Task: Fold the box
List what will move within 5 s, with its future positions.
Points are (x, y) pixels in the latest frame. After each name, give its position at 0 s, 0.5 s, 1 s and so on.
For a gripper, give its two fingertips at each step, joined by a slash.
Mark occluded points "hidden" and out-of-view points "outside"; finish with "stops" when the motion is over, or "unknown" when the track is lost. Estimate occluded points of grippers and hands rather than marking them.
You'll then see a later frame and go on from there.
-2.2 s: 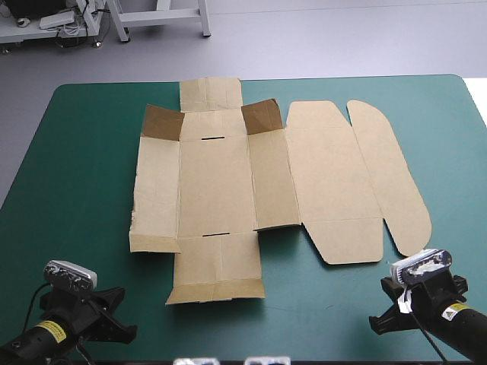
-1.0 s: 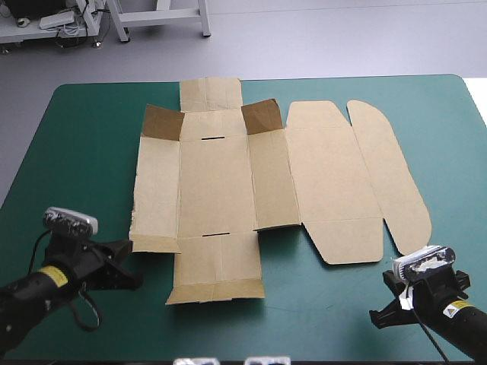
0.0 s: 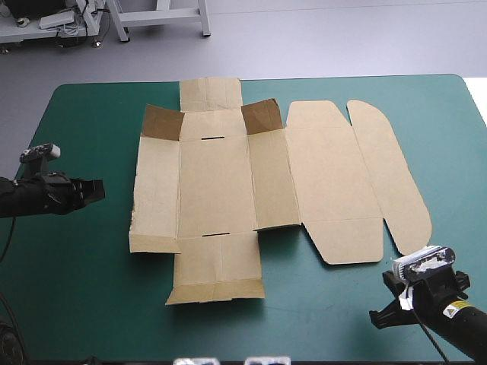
brown cardboard box: (268, 184) (268, 184) (268, 184) (269, 184) (270, 187) (273, 200) (274, 218) (254, 239) (237, 248) (239, 243) (241, 241)
left gripper: (103, 189)/(104, 195) (127, 203)/(122, 208) (157, 208)/(150, 213) (166, 204)/(163, 208) (166, 192)/(163, 194) (177, 156)/(173, 155) (207, 137)/(205, 133) (205, 149)/(204, 145) (201, 158)/(200, 153) (199, 153)/(199, 149) (198, 153)/(197, 148)
right gripper: (384, 278)/(387, 273) (383, 278)/(386, 273) (381, 277)/(384, 271) (381, 277)/(384, 271) (381, 276)/(384, 271) (385, 265)/(388, 260) (400, 234)/(404, 228) (406, 194)/(409, 188) (391, 151)/(394, 146) (377, 120)/(381, 114) (354, 109)/(359, 103)

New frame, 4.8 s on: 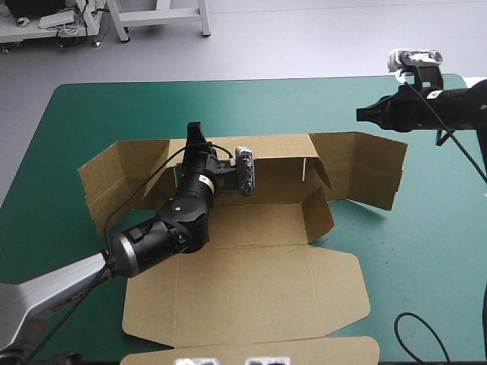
brown cardboard box: (242, 242) (240, 240) (238, 241) (236, 242) (234, 243) (234, 243) (234, 243) (237, 244) (240, 244) (251, 247) (268, 239)
left gripper: (199, 153)/(198, 148) (196, 152)/(196, 148) (197, 152)/(196, 147) (197, 151)/(196, 146) (197, 151)/(196, 146) (197, 152)/(196, 147) (196, 153)/(196, 149) (199, 158)/(199, 153) (206, 160)/(205, 155) (223, 175)/(221, 148) (239, 178)/(237, 136)
right gripper: (376, 109)/(380, 102) (327, 110)/(334, 105) (326, 124)/(334, 120) (325, 138)/(333, 134) (325, 155)/(334, 153) (322, 186)/(330, 178) (314, 209)/(321, 194) (301, 202)/(320, 194) (300, 196)/(321, 193) (306, 179)/(319, 178) (318, 161)/(327, 160)

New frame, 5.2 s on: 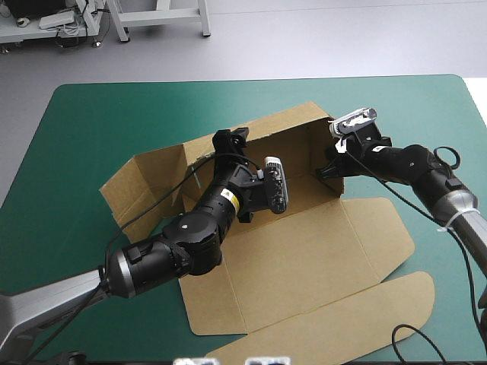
brown cardboard box: (275, 234) (276, 235) (277, 237) (281, 241) (286, 243) (283, 246) (280, 247) (280, 247) (280, 247) (280, 247) (283, 243)
left gripper: (244, 176)/(243, 130) (228, 178)/(218, 135) (177, 176)/(158, 145) (116, 171)/(102, 159) (101, 174)/(93, 169) stops
right gripper: (326, 154)/(332, 152) (326, 154)/(332, 152) (329, 157)/(335, 155) (336, 163)/(342, 162) (338, 167)/(344, 166) (329, 171)/(339, 169) (327, 180)/(342, 175) (323, 180)/(341, 175) (320, 181)/(341, 175) (320, 182)/(339, 176) (328, 175)/(335, 172)

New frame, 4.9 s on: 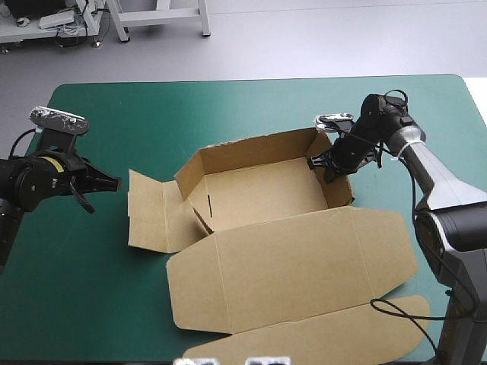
brown cardboard box: (280, 246) (292, 232) (303, 215) (314, 208) (311, 205) (298, 206) (295, 203) (304, 201) (320, 202) (317, 197) (312, 193)
left gripper: (100, 173)/(94, 170) (99, 173)/(93, 170) (91, 171)/(85, 168) (70, 181)/(64, 179) (72, 189)/(62, 185) (103, 193)/(87, 186) (139, 190)/(122, 179) (175, 181)/(159, 166) (197, 169)/(187, 159) (203, 165)/(198, 158) (204, 165)/(203, 154)
right gripper: (327, 181)/(334, 179) (333, 155)/(340, 152) (359, 126)/(365, 123) (377, 118)/(383, 116) (378, 113)/(385, 111) (368, 113)/(374, 110) (367, 113)/(373, 110) (371, 113)/(378, 110) (378, 111)/(384, 108) (376, 107)/(383, 104) (372, 104)/(378, 101)

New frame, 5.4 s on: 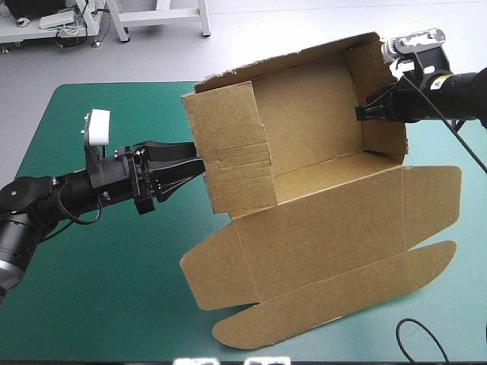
brown cardboard box: (307, 189) (289, 181) (277, 177) (266, 174) (271, 185) (269, 209) (263, 227) (262, 235) (260, 243) (260, 246) (259, 248)
left gripper: (205, 164)/(207, 151) (197, 140)/(194, 129) (193, 133)/(185, 126) (191, 130)/(177, 126) (198, 133)/(184, 132) (200, 145)/(191, 144) (199, 157)/(192, 157) (200, 167)/(193, 166) (201, 177)/(194, 176) (205, 178)/(192, 176) (211, 178)/(189, 174)
right gripper: (368, 101)/(374, 99) (350, 96)/(356, 94) (336, 94)/(343, 92) (324, 93)/(330, 91) (321, 101)/(327, 99) (322, 126)/(328, 124) (320, 150)/(327, 148) (318, 164)/(324, 162) (315, 178)/(322, 176) (306, 179)/(323, 175) (293, 178)/(325, 170)

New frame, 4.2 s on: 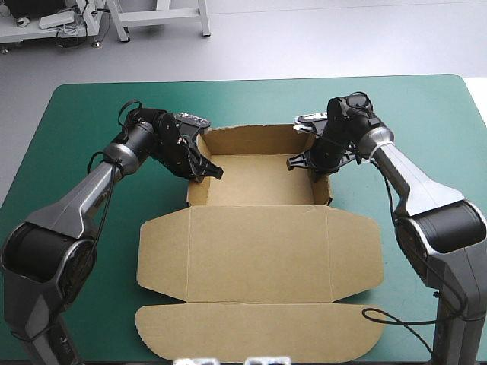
brown cardboard box: (260, 245) (259, 247) (259, 249) (255, 247) (255, 247) (255, 247) (269, 246) (328, 231) (386, 206) (405, 203) (408, 202)
left gripper: (201, 179)/(194, 178) (207, 178)/(191, 176) (213, 178)/(188, 173) (187, 143)/(168, 160) (134, 150)/(107, 141) (116, 214)/(91, 203) (109, 238)/(85, 227) stops
right gripper: (315, 180)/(322, 179) (302, 179)/(324, 174) (289, 177)/(326, 169) (298, 165)/(330, 156) (300, 163)/(330, 154) (298, 172)/(329, 163) (310, 177)/(331, 172) (374, 153)/(381, 151) (460, 144)/(465, 142) (480, 146)/(485, 144) (464, 135)/(478, 133)

